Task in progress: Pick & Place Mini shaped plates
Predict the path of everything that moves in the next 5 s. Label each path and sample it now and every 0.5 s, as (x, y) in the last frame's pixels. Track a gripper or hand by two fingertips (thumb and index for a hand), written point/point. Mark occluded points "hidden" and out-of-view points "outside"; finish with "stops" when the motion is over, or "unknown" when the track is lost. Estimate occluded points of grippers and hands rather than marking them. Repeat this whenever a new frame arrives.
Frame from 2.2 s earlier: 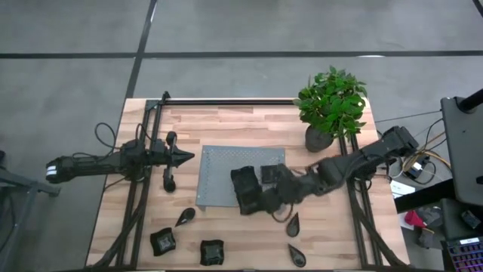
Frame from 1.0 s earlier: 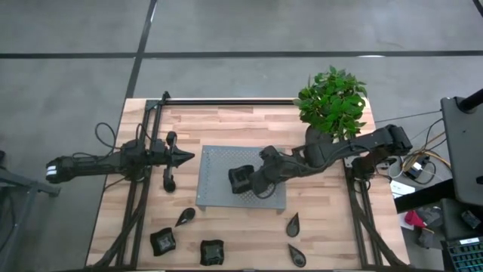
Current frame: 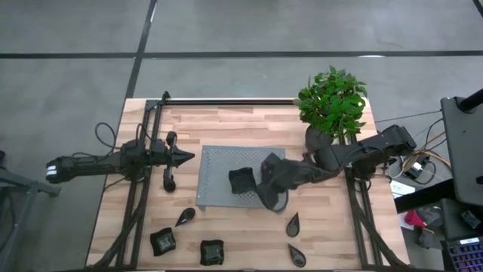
robot's right gripper: (255, 191)/(257, 188) (274, 233)/(275, 230) (284, 260)/(286, 258) (298, 266)/(300, 264) (289, 258)/(291, 255) (294, 260)/(296, 257) (298, 253)/(300, 251) (298, 253)/(300, 251) (298, 253)/(299, 252) (296, 240)/(296, 240) (276, 219)/(276, 219)

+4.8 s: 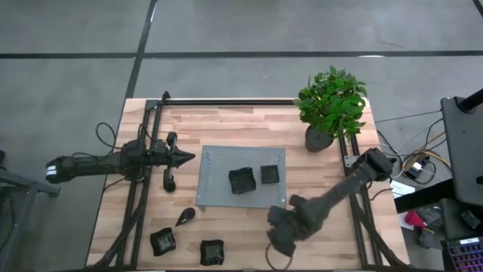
robot's right gripper: (286, 227)/(286, 227) (267, 209)/(267, 209) (272, 192)/(272, 192) (272, 191)/(272, 191) (272, 192)/(272, 191) (271, 194)/(271, 188) (275, 200)/(277, 196) (285, 219)/(286, 217) (301, 234)/(304, 234) (304, 234)/(306, 234) (299, 227)/(301, 227)

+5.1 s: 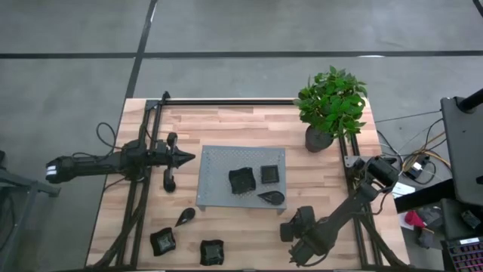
black teardrop mini plate: (294, 225) hidden hidden hidden hidden (274, 194) stops
robot's right gripper: (299, 227)/(301, 227) (299, 227)/(299, 227) (305, 232)/(305, 232) (300, 211)/(300, 211) (284, 190)/(284, 190) (276, 191)/(276, 191) (273, 191)/(273, 190) (272, 191)/(272, 190) (275, 190)/(275, 190) (275, 193)/(276, 189) (274, 193)/(274, 193)

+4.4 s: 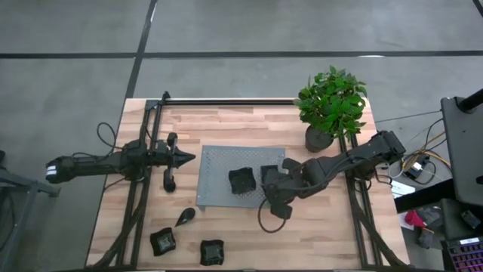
robot's left gripper: (195, 157)/(195, 157) (195, 157)/(195, 157) (195, 157)/(195, 157) (195, 157)/(195, 157) (195, 157)/(195, 157) (195, 157)/(195, 157) (195, 157)/(195, 157) (195, 153)/(195, 153) (193, 147)/(193, 147) (187, 142)/(186, 142) (196, 152)/(193, 161)
robot's right gripper: (275, 192)/(276, 189) (275, 193)/(275, 193) (268, 200)/(268, 200) (269, 217)/(269, 217) (275, 225)/(275, 225) (293, 208)/(293, 208) (302, 198)/(302, 198) stops

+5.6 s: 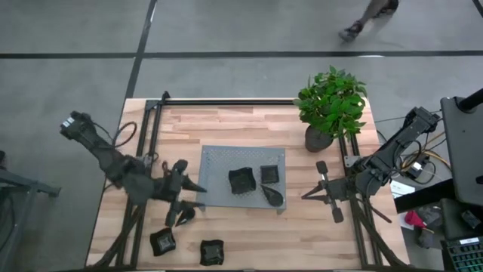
robot's left gripper: (205, 191)/(202, 204) (209, 212)/(206, 225) (207, 214)/(204, 227) (207, 215)/(204, 228) (207, 216)/(204, 229) (205, 229)/(201, 242) (207, 250)/(201, 264) (215, 258)/(212, 270) (213, 265)/outside (214, 266)/outside (214, 267)/(214, 270)

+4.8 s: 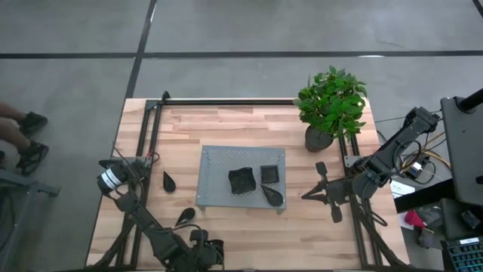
black square mini plate: (212, 252) (216, 255) (223, 238) (240, 200) (242, 172) (241, 174) stops
hand on the right: outside (5, 55)/(11, 52) (17, 62)/(22, 61) (60, 76)/(69, 78) (15, 110)/(23, 113) outside outside outside outside outside outside
hand on the left: outside outside outside (4, 125)/(10, 131) (17, 201)/(27, 209) outside outside outside outside outside outside
robot's left gripper: (215, 264)/outside outside (221, 255)/(221, 255) (240, 214)/(240, 214) (246, 184)/(246, 184) (245, 185)/(245, 185) (245, 185)/(246, 186) (247, 182)/(250, 190) (246, 182)/(250, 190) (247, 187)/(250, 195) (238, 217)/(239, 227)

